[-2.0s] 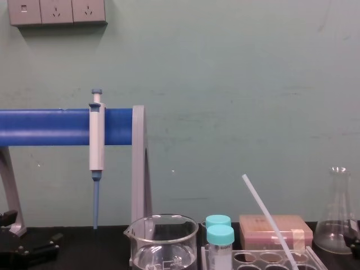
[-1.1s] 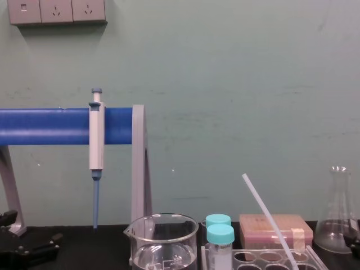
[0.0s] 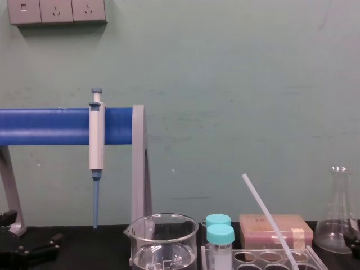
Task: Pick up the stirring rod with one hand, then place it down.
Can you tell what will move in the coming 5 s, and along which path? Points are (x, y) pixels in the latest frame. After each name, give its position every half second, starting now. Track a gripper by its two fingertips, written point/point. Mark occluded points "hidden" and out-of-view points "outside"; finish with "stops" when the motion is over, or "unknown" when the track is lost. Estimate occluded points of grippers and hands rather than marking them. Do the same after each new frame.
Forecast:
right black gripper: (345, 237)/(359, 213) (344, 219)/(359, 194) (316, 186)/(354, 158) (282, 181)/(314, 154) (267, 184)/(294, 165) (256, 190)/(280, 176) (254, 200)/(277, 188) (252, 209)/(273, 200) (254, 208)/(272, 201) (256, 207)/(270, 202) (258, 206)/(268, 202)

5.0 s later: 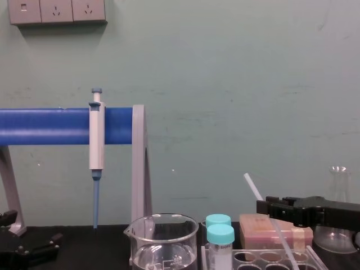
white stirring rod: (281, 237) (285, 237) (286, 233) (286, 195) (292, 144) (312, 136) (337, 158) stops
right black gripper: (258, 206)/(268, 202) (264, 205)/(270, 204) (265, 201)/(272, 200) (268, 162)/(276, 160) (279, 113)/(287, 110) (300, 106)/(309, 102) (327, 127)/(337, 123) stops

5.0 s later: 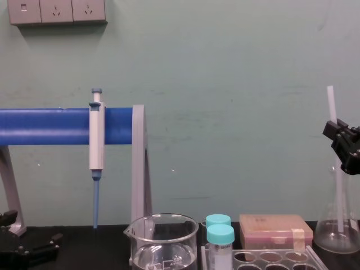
white stirring rod: (337, 159) (337, 159) (337, 159) (337, 159) (337, 159) (334, 159) (310, 168) (305, 175) (299, 181) (293, 187) (292, 203)
right black gripper: (326, 128)/(336, 124) (326, 128)/(336, 124) (326, 128)/(336, 124) (326, 128)/(336, 124) (326, 128)/(336, 124) (323, 129)/(334, 125) (299, 137)/(309, 133) (293, 143)/(303, 140) (288, 150)/(297, 146) (282, 156)/(291, 152) (280, 170)/(289, 167)

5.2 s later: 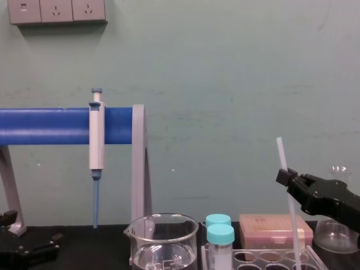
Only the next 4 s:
white stirring rod: (291, 209) (292, 215) (292, 217) (287, 219) (283, 230) (281, 237) stops
right black gripper: (280, 176)/(288, 173) (279, 182)/(287, 179) (279, 184)/(288, 181) (273, 184)/(287, 179) (268, 186)/(291, 178) (270, 181)/(300, 172) (301, 177)/(330, 167) (342, 196)/(359, 182) (348, 208)/(359, 192)

